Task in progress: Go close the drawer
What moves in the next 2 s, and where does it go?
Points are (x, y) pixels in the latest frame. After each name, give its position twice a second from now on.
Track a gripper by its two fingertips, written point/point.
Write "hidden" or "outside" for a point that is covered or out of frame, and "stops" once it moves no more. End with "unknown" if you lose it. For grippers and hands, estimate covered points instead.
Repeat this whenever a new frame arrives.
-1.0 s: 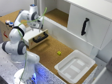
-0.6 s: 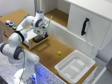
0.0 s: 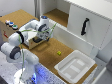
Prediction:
white drawer with wooden front and black handle: (35, 37) (35, 37) (35, 37) (33, 36) (32, 35)
gripper: (49, 38)/(43, 35) (48, 41)/(44, 38) (46, 39)/(45, 39) (45, 38)/(45, 38) (42, 36)/(42, 36)

